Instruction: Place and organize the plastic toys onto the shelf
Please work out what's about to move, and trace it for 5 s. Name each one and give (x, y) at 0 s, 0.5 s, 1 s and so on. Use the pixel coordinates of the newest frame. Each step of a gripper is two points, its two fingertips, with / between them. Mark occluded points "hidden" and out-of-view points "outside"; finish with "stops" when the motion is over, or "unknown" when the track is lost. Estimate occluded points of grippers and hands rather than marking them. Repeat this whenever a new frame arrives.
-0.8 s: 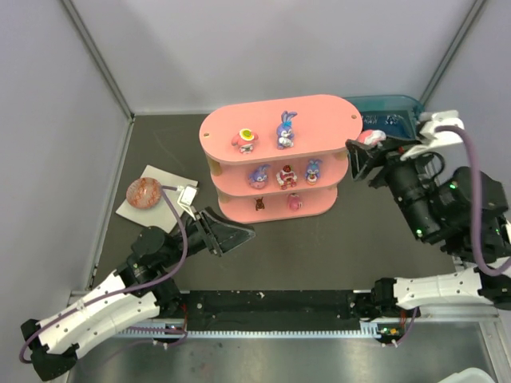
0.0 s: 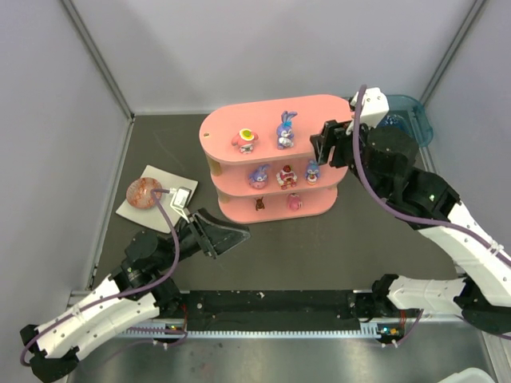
robot's left gripper: (248, 227)/(250, 232) (248, 227)/(250, 232) (248, 227)/(251, 231) (249, 227)/(252, 231) (248, 226)/(251, 231) (248, 226)/(251, 230) (248, 226)/(251, 230) (248, 226)/(251, 230) (249, 226)/(252, 231) (248, 226)/(252, 231) (236, 224)/(245, 228)
robot's right gripper: (314, 136)/(337, 131) (311, 134)/(333, 130) (312, 130)/(334, 126) (312, 128)/(334, 124) (310, 130)/(332, 126) (310, 130)/(332, 126) (308, 130)/(334, 125) (306, 130)/(336, 125) (309, 120)/(340, 115) (334, 110)/(367, 106) (365, 142)/(401, 134)

